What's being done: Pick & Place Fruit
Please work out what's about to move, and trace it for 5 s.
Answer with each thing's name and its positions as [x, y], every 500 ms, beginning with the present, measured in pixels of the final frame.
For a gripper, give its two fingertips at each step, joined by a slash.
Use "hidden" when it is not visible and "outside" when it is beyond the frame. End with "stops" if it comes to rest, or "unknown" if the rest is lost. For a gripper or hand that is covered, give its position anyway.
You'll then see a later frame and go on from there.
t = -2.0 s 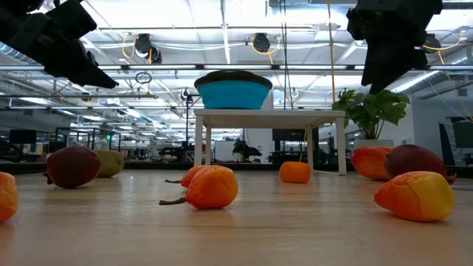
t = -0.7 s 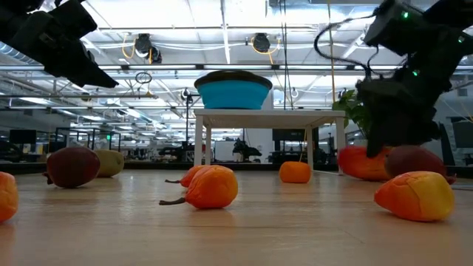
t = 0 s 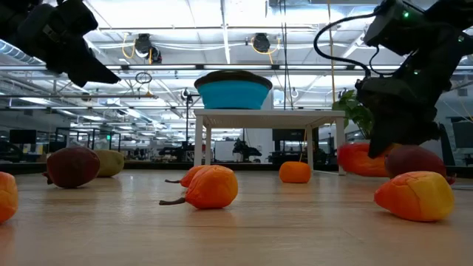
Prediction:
red-yellow mango: [370, 160] [320, 109] [291, 52] [289, 27] [289, 16] [289, 14] [289, 12] stops
robot's left gripper: [120, 80]/[119, 79] [125, 68]/[123, 66] [134, 55]/[128, 40] [155, 36]/[151, 6] [197, 10]/outside [234, 1]/outside [262, 3]/outside [283, 5]/outside [290, 1]/outside outside outside
robot's right gripper: [370, 157]/[381, 164] [314, 100]/[321, 118] [288, 43]/[291, 64] [286, 17]/[288, 37] [287, 4]/[288, 21] [287, 4]/[288, 20] outside/[287, 15] outside/[286, 8] outside/[286, 15] outside/[285, 25] [310, 22]/[302, 49]

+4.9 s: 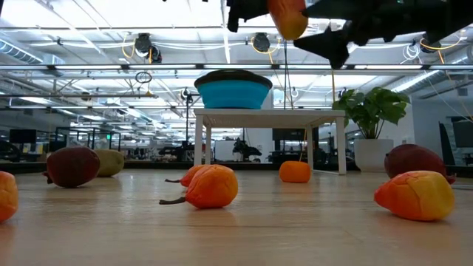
red-yellow mango: [287, 12] [294, 0] hidden hidden hidden hidden [262, 0] [253, 7] [229, 9] [228, 6] [231, 11]
robot's left gripper: [286, 2]/outside outside outside outside outside outside outside outside outside outside outside
robot's right gripper: [303, 15]/[295, 44] [336, 43]/[326, 62] [352, 66]/[349, 68] [371, 65]/[370, 65] [375, 54]/[375, 54] [381, 61]/[380, 61] [395, 41]/[395, 41] [398, 33]/[398, 33] [398, 33]/[398, 33] [398, 33]/[398, 33] [396, 48]/[396, 48]

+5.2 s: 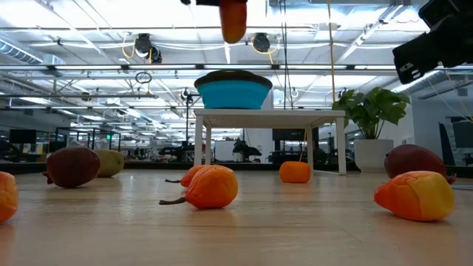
red-yellow mango: [233, 16] [251, 12] hidden hidden hidden hidden [236, 30] [226, 46] [227, 52] [235, 69] hidden
robot's left gripper: [234, 3]/outside [252, 5]/outside outside outside outside outside [234, 22]/[245, 18] [227, 38]/[236, 36] [231, 47]/[239, 47] [239, 71]/[246, 73] [235, 82]/[241, 84]

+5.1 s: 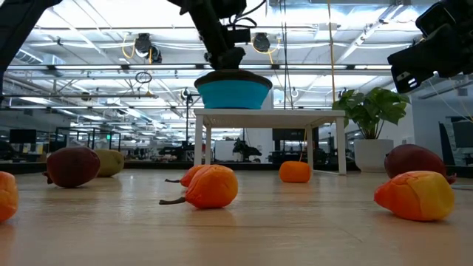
robot's left gripper: [234, 83]/[240, 86] [236, 83]/[241, 86] [236, 83]/[242, 86] [231, 74]/[239, 81] [224, 37]/[234, 38] [203, 38]/[209, 37] [175, 41]/[175, 41] [150, 44]/[150, 44] [122, 84]/[122, 84] [90, 110]/[90, 110] [86, 132]/[86, 132]

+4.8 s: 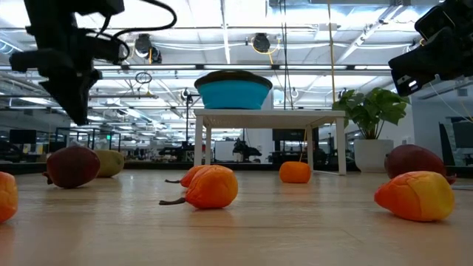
green-brown kiwi: [105, 163] [105, 163] [105, 163] [105, 163] [105, 163] [105, 163] [104, 163] [108, 160] [122, 121] [131, 94] hidden
robot's left gripper: [83, 127]/[83, 127] [109, 128]/[108, 128] [120, 129]/[119, 130] [114, 139]/[101, 143] [117, 146]/[97, 152] [114, 161]/[94, 166] [111, 174]/[91, 180] [114, 170]/[101, 174] [128, 131]/[116, 132] [142, 97]/[129, 94] [227, 7]/outside

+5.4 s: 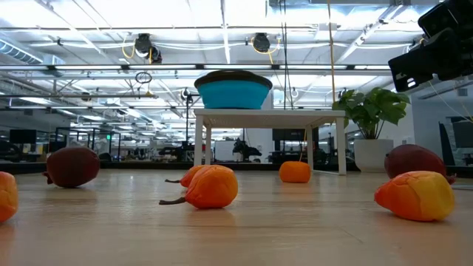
green-brown kiwi: hidden hidden hidden hidden hidden [224, 4] [222, 24] [229, 43] [233, 60] [231, 70] [227, 75]
robot's left gripper: outside outside outside outside outside outside [227, 29]/[236, 27] [229, 49]/[237, 49] [236, 70]/[241, 70] [230, 80]/[234, 78] [227, 84]/[232, 83]

